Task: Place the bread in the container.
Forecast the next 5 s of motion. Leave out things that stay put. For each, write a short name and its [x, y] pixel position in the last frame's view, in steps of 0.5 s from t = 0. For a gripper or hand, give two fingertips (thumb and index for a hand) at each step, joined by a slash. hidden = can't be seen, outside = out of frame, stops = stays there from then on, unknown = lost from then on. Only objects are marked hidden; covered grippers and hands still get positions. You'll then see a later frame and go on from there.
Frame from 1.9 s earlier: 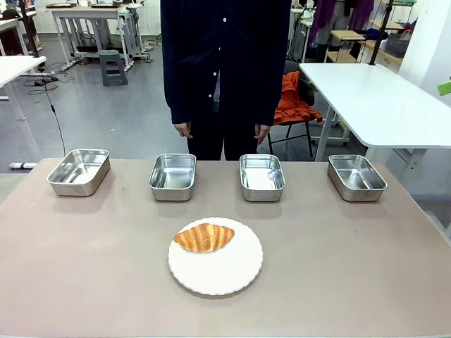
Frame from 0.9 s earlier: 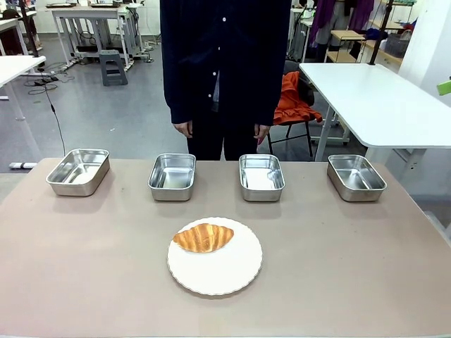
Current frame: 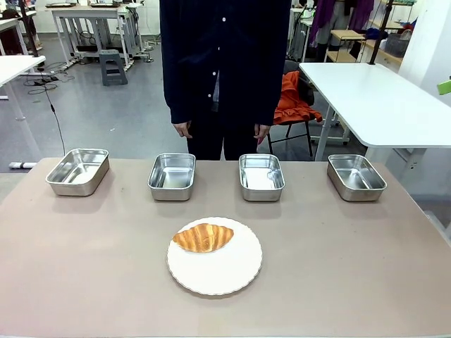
human hand on the left: [188, 132]/[191, 138] [188, 132]/[191, 138] [189, 132]/[191, 138] [189, 132]/[191, 138] [190, 133]/[191, 138] [191, 134]/[191, 137] [192, 134]/[193, 137] [197, 133]/[197, 138] [203, 135]/[204, 139] [210, 137]/[211, 141] [204, 135]/[205, 139]
human hand on the right: [256, 134]/[255, 138] [256, 134]/[255, 138] [256, 134]/[255, 138] [256, 134]/[255, 138] [256, 134]/[255, 138] [257, 135]/[256, 139] [273, 139]/[276, 143] [319, 141]/[337, 148] [321, 145]/[340, 151] [323, 148]/[343, 153] [324, 149]/[344, 154]

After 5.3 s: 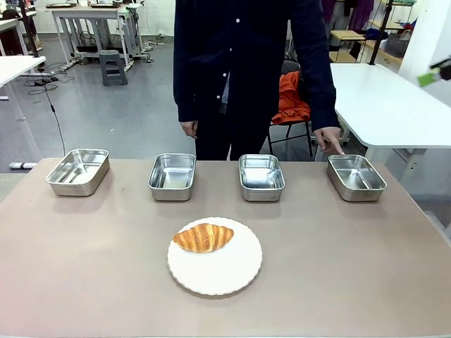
robot's right gripper: [428, 86]/[414, 94] [339, 114]/[328, 126] [306, 172]/[303, 188] [303, 171]/[300, 188] [235, 171]/[229, 190] [212, 197]/[210, 220] [211, 202]/[209, 225] [208, 210]/[206, 234] [206, 219]/[204, 243] [203, 223]/[201, 247] [207, 229]/[205, 252]

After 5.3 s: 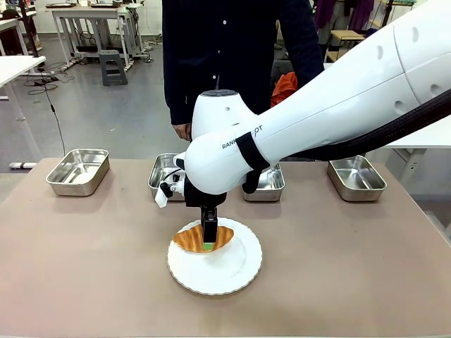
golden croissant: [204, 238] [204, 238] [203, 235] [202, 234] [206, 210] [249, 184] [301, 159] [334, 143] [342, 143] [368, 152] [362, 162]
robot's right gripper: [207, 231]/[206, 255] [207, 235]/[206, 259] [208, 240]/[207, 256] [207, 242]/[207, 255] [209, 225]/[207, 238] [248, 171]/[242, 181] [313, 152]/[299, 152] [330, 158]/[313, 156] [346, 158]/[329, 155] [370, 167]/[354, 164] [367, 177]/[352, 174]

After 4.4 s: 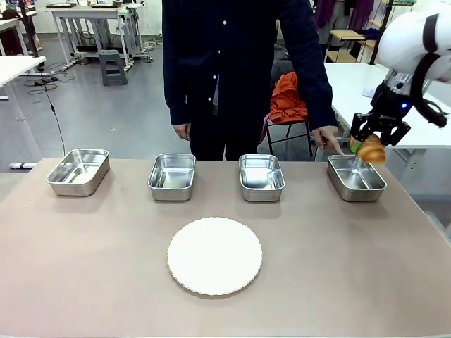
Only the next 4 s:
golden croissant: [369, 149] [362, 161] [362, 164] [360, 168] [353, 177] stops
human hand on the right: [322, 148]/[344, 155] [322, 148]/[344, 155] [322, 148]/[344, 155] [322, 148]/[344, 155] [322, 148]/[342, 155] [310, 146]/[326, 151] [284, 140]/[290, 144] [260, 135]/[259, 139] [256, 136]/[255, 139]
robot's right gripper: [371, 165]/[355, 162] [367, 175]/[352, 172] [367, 181]/[352, 179] [372, 180]/[348, 176] [374, 179]/[347, 175] [374, 179]/[347, 175] [378, 170]/[348, 166] [372, 189]/[338, 190] [364, 192]/[330, 195]

